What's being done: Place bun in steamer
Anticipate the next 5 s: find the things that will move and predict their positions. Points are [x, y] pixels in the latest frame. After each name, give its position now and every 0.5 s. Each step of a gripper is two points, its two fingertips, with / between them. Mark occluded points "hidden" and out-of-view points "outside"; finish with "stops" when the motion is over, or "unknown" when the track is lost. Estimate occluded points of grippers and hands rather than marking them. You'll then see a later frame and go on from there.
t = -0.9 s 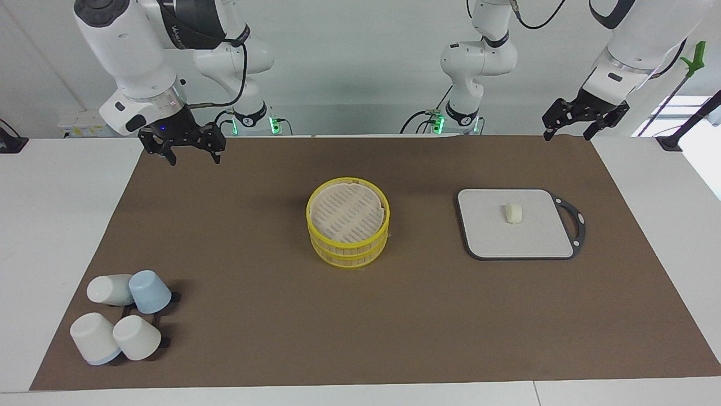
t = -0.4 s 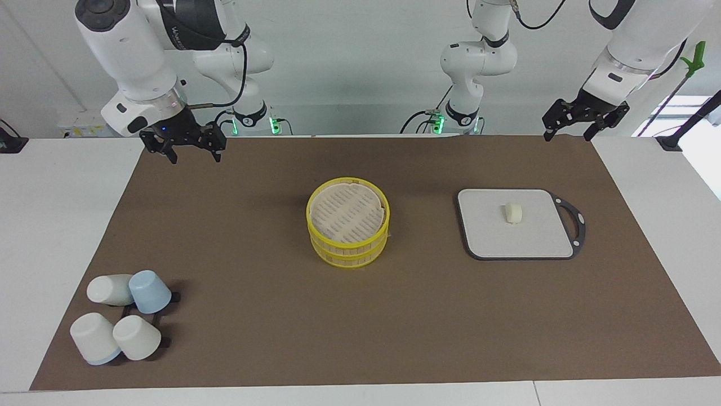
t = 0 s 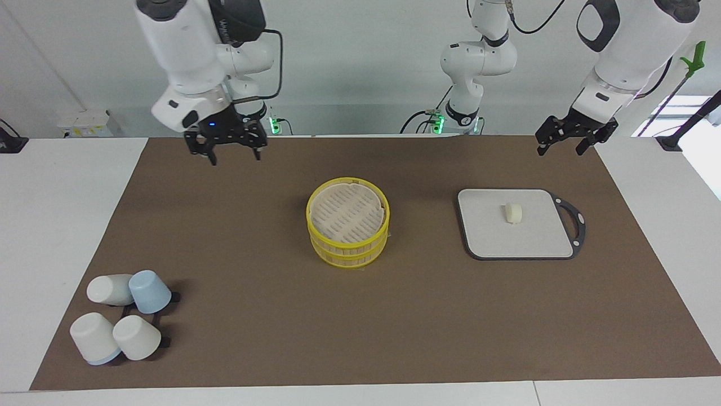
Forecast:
yellow-rimmed bamboo steamer lid: [348, 213] [348, 213] [348, 213] [348, 213] [339, 212] [242, 220] [214, 224] [213, 224] [223, 225] [299, 220] [340, 215]
small white bun: [513, 213] [513, 213] [513, 213] [514, 213] [517, 193] [454, 197] [371, 215] [360, 220] [362, 220] hidden hidden
robot's left gripper: [542, 153]/[578, 152] [515, 189]/[546, 189] [497, 213]/[522, 215] [509, 214]/[514, 214] [512, 191]/[516, 191] [467, 193]/[471, 192] [352, 218]/[358, 217] [344, 226]/[362, 222] [414, 191]/[444, 181] [539, 154]/[573, 150] [542, 149]/[578, 147]
robot's right gripper: [216, 162]/[256, 158] [369, 207]/[403, 205] [379, 214]/[409, 212] [386, 212]/[390, 212] [381, 211]/[383, 211] [282, 212]/[285, 212] [259, 216]/[263, 215] [260, 216]/[263, 215] [264, 217]/[268, 217] [372, 204]/[375, 204] [374, 215]/[377, 215]

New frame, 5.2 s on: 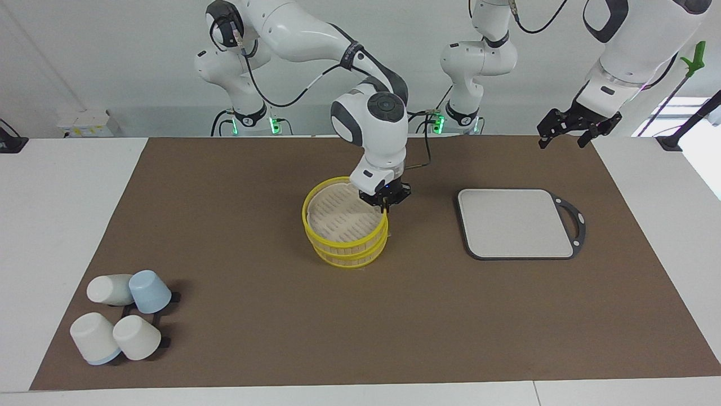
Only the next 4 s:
robot's right gripper: [383, 212]/[386, 212] [386, 214]/[388, 213] [387, 216]/[391, 216] [371, 213]/[400, 210] [287, 178]/[323, 182] [212, 161]/[251, 162] [201, 159]/[239, 160] [180, 174]/[220, 172] [182, 174]/[221, 173]

